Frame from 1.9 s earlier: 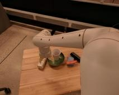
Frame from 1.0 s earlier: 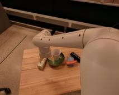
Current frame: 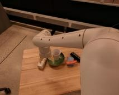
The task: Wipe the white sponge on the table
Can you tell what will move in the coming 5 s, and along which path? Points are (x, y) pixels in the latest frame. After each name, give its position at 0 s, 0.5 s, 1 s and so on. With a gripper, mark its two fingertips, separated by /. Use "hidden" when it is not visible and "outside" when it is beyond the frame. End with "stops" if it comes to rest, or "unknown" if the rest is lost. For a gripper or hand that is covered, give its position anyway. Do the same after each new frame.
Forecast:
robot's right gripper: (41, 63)/(53, 62) (41, 60)/(53, 58) (46, 47)/(56, 42) (48, 48)/(58, 43) (57, 52)/(67, 49) (61, 49)/(71, 49) (62, 49)/(72, 50) (66, 53)/(76, 54) (67, 54)/(76, 55) (66, 58)/(75, 59) (66, 59)/(74, 59)

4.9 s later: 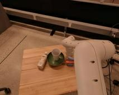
blue sponge: (70, 62) (70, 62) (69, 62) (69, 61) (70, 61) hidden hidden hidden (68, 58) hidden hidden
robot's right gripper: (66, 59)/(74, 59) (65, 59)/(74, 59) (65, 59)/(72, 59) (68, 59)/(70, 59) (70, 57)/(72, 57) (70, 54)/(71, 54) (66, 52)/(67, 52) (64, 52)/(65, 52) (65, 56)/(67, 55) (70, 56)/(72, 55) (69, 54)/(70, 54)

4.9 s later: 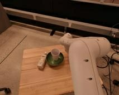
robot's right gripper: (69, 54)/(71, 54) (68, 53)/(69, 53) (70, 53)/(71, 53) (69, 48)/(70, 48) (66, 49)/(67, 48) (64, 49)/(66, 48) (63, 50)/(64, 49) (63, 52)/(65, 52) (69, 54)/(70, 54) (69, 50)/(70, 49) (62, 49)/(64, 49)

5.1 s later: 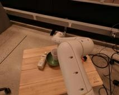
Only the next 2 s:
robot's right gripper: (62, 50)/(63, 49) (60, 51)/(62, 51) (67, 55)/(68, 55) (71, 53)/(73, 53) (67, 50)/(68, 50)

